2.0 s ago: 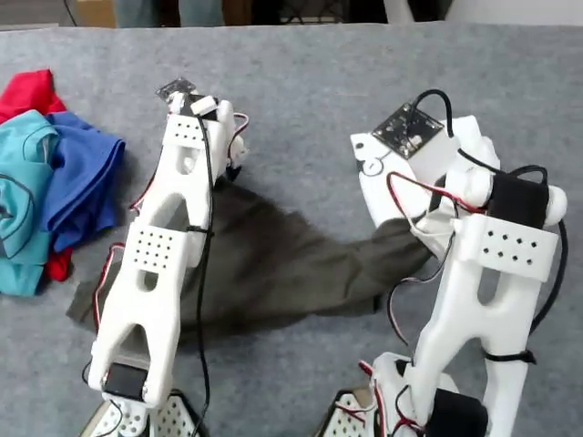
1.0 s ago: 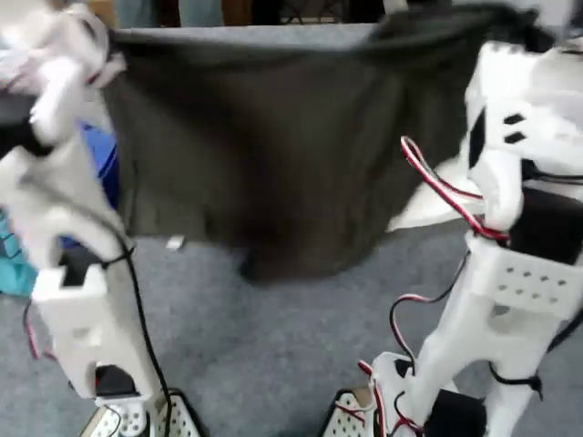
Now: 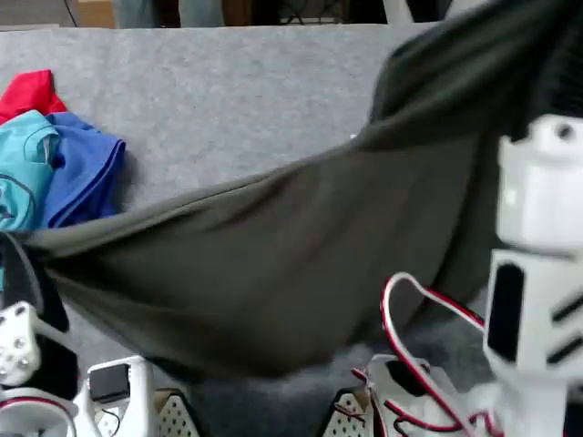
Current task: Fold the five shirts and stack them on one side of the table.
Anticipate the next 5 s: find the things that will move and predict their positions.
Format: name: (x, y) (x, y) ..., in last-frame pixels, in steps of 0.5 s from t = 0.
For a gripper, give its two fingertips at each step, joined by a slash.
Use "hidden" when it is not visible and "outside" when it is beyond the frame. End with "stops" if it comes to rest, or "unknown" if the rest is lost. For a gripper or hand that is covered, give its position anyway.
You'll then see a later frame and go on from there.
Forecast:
dark olive printed T-shirt: (332, 228) (264, 205) (251, 178) (270, 193) (276, 216) (278, 237) (276, 241) (274, 244) stops
left gripper: (7, 239)/(16, 239) (69, 150)/(78, 151) (66, 69)/(75, 69) (100, 137)/(107, 137) (124, 216)/(131, 215) (141, 282)/(148, 281) (137, 289)/(148, 287) (134, 296)/(148, 294) (100, 266)/(119, 260) (121, 239)/(142, 235) (141, 247)/(156, 245)
right gripper: (558, 11)/(572, 16) (387, 5)/(399, 7) (346, 9)/(356, 11) (354, 28)/(363, 31) (368, 115)/(376, 118) (382, 206)/(389, 210) (391, 243)/(398, 247) (400, 281)/(406, 285) (404, 283)/(415, 295) (358, 267)/(370, 284) (344, 284)/(354, 300)

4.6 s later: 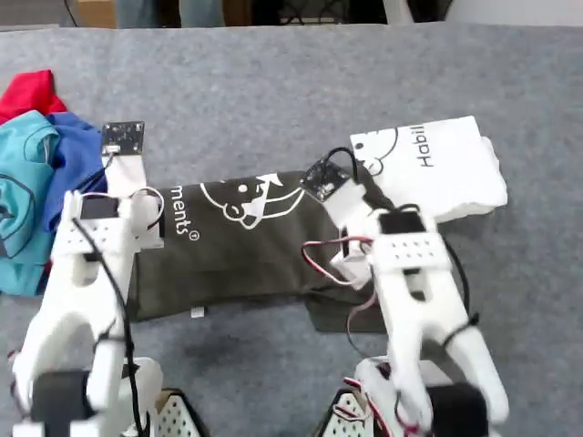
left gripper: (129, 235)/(150, 231) (144, 250)/(158, 249) (145, 253)/(158, 251) (146, 253)/(159, 251) (146, 253)/(159, 251) (146, 253)/(159, 251) (146, 253)/(159, 251) (146, 253)/(159, 251) (144, 252)/(157, 250) (118, 243)/(139, 236) (114, 271)/(141, 261)
right gripper: (347, 264)/(358, 282) (343, 290)/(353, 305) (353, 278)/(362, 301) (337, 278)/(347, 302) (330, 281)/(338, 306) (332, 274)/(341, 297) (324, 293)/(334, 313) (318, 303)/(327, 322) (319, 297)/(328, 315) (356, 226)/(365, 244) (359, 221)/(367, 239)

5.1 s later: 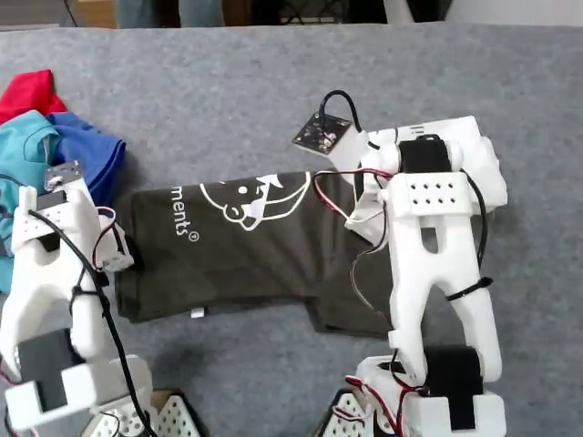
dark olive printed T-shirt: (274, 248) (273, 248) (257, 252) (247, 255) stops
royal blue shirt: (82, 178) (82, 178) (82, 178) (81, 176) (79, 174) (70, 174) (52, 178) (34, 182) (24, 186) stops
red shirt: (36, 159) (36, 159) (36, 159) (36, 159) (36, 159) (33, 160) (26, 163) (20, 166) stops
left gripper: (113, 278)/(142, 267) (113, 278)/(130, 272) (96, 286)/(105, 282) (78, 263)/(91, 257) (69, 215)/(88, 205) (62, 192)/(84, 179) (58, 204)/(81, 193) (54, 216)/(78, 206) (77, 276)/(100, 265) (91, 302)/(115, 286) (88, 296)/(108, 281)
right gripper: (359, 221)/(367, 239) (359, 221)/(367, 239) (359, 220)/(367, 238) (359, 219)/(367, 238) (359, 219)/(367, 238) (359, 219)/(367, 238) (359, 219)/(367, 238) (359, 219)/(367, 238) (359, 219)/(367, 238) (344, 200)/(351, 221) (327, 176)/(335, 196)

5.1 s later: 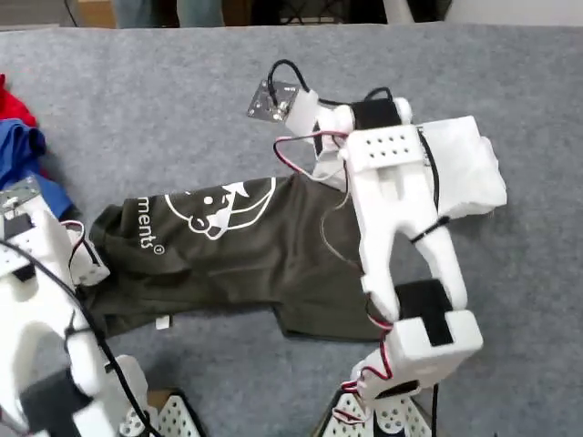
left gripper: (87, 295)/(107, 280) (81, 286)/(103, 267) (85, 285)/(111, 273) (80, 277)/(90, 272) (80, 287)/(92, 283) (96, 260)/(113, 253) (115, 223)/(138, 214) (96, 229)/(114, 221) (77, 235)/(90, 229) (62, 228)/(77, 220) (94, 231)/(113, 222)
right gripper: (324, 171)/(332, 191) (323, 170)/(331, 190) (322, 169)/(331, 189) (322, 169)/(331, 189) (322, 170)/(331, 190) (318, 171)/(329, 190) (313, 173)/(328, 189) (318, 182)/(330, 194) (322, 192)/(332, 198) (323, 193)/(334, 200) (316, 175)/(334, 192)

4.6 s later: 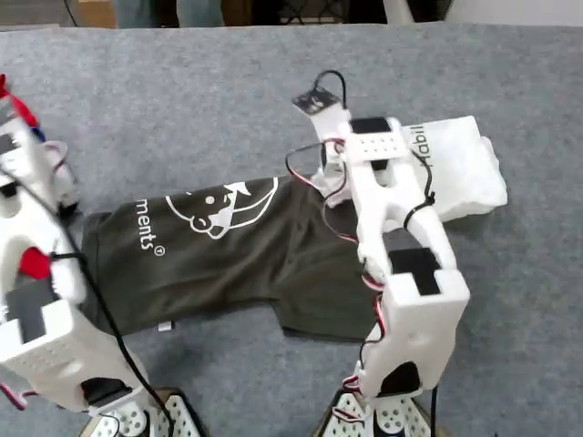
left gripper: (60, 222)/(78, 213) (102, 233)/(121, 224) (97, 233)/(107, 229) (98, 238)/(108, 234) (99, 243)/(109, 239) (101, 254)/(111, 251) (106, 276)/(117, 272) (111, 297)/(122, 293) (104, 295)/(115, 291) (104, 290)/(115, 287) (103, 286)/(114, 282)
right gripper: (322, 190)/(334, 199) (314, 171)/(333, 190) (326, 182)/(334, 186) (329, 194)/(337, 198) (332, 207)/(339, 210) (334, 218)/(341, 221) (334, 229)/(342, 233) (335, 239)/(343, 244) (338, 255)/(344, 264) (332, 284)/(337, 303) (327, 312)/(330, 342)

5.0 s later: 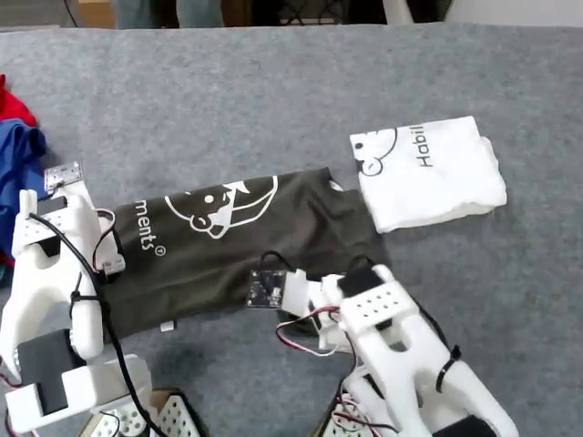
dark olive printed T-shirt: (244, 254) (243, 253) (239, 248) (231, 243) (230, 243) stops
left gripper: (103, 286)/(114, 282) (104, 290)/(115, 286) (103, 291)/(114, 287) (102, 293)/(113, 290) (102, 293)/(113, 290) (101, 290)/(114, 285) (90, 285)/(121, 272) (85, 300)/(117, 288) (78, 300)/(97, 290) (79, 297)/(106, 282) (82, 297)/(98, 288)
right gripper: (327, 312)/(330, 342) (327, 320)/(330, 329) (327, 286)/(330, 294) (313, 233)/(317, 243) (308, 213)/(314, 232) (303, 197)/(312, 225) (312, 232)/(319, 257) (313, 245)/(321, 265) stops

